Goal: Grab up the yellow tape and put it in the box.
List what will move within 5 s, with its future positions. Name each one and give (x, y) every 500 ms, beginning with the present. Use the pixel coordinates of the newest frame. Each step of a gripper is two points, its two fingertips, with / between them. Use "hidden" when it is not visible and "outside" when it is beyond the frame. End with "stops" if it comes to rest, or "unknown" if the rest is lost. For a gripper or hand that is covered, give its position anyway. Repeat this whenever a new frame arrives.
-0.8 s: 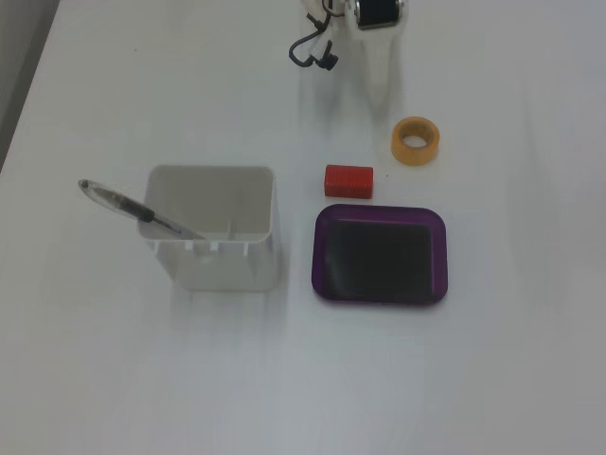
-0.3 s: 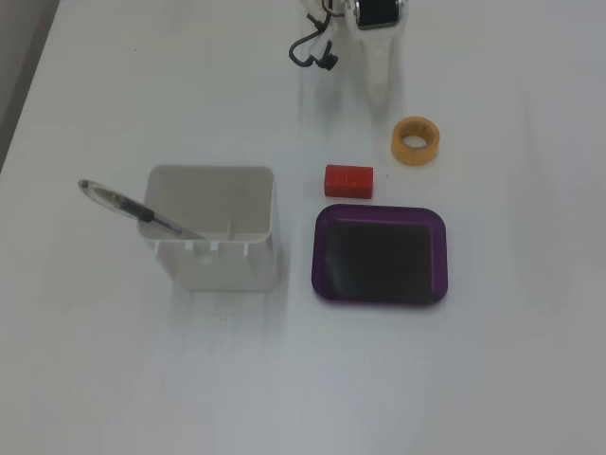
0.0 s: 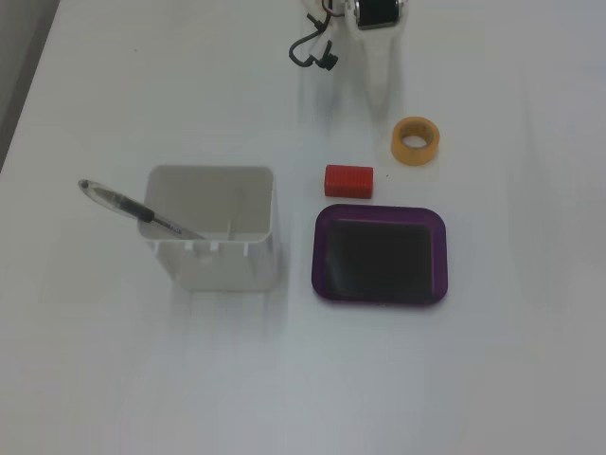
yellow tape roll: (416, 141) (416, 141) (416, 141) (416, 141) (426, 146) (443, 153) (460, 160) (418, 250) (417, 252) (415, 264) (414, 273)
gripper: (373, 103)/(373, 103) (378, 92)/(378, 92) (389, 101)/(389, 102) (426, 117)/(431, 128) (414, 118)/(418, 130) (421, 121)/(421, 121) (447, 164)/(447, 164) (421, 237)/(422, 238) (418, 240)/(418, 240) (400, 227)/(402, 237) (403, 131)/(406, 139)

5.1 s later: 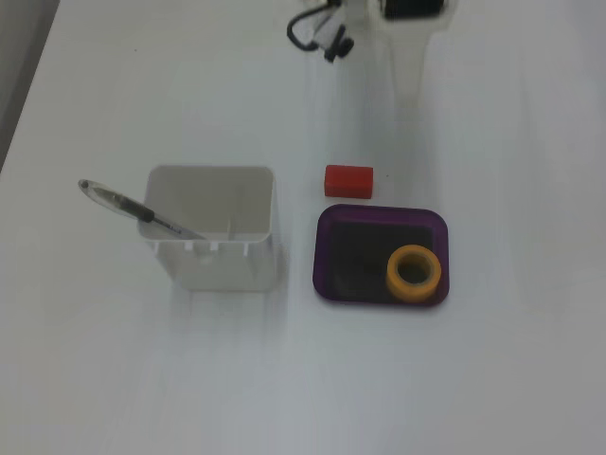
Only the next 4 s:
gripper: (404, 99)/(406, 105) (385, 98)/(387, 102) (375, 107)/(376, 110) (353, 108)/(352, 110) (353, 102)/(353, 102) stops

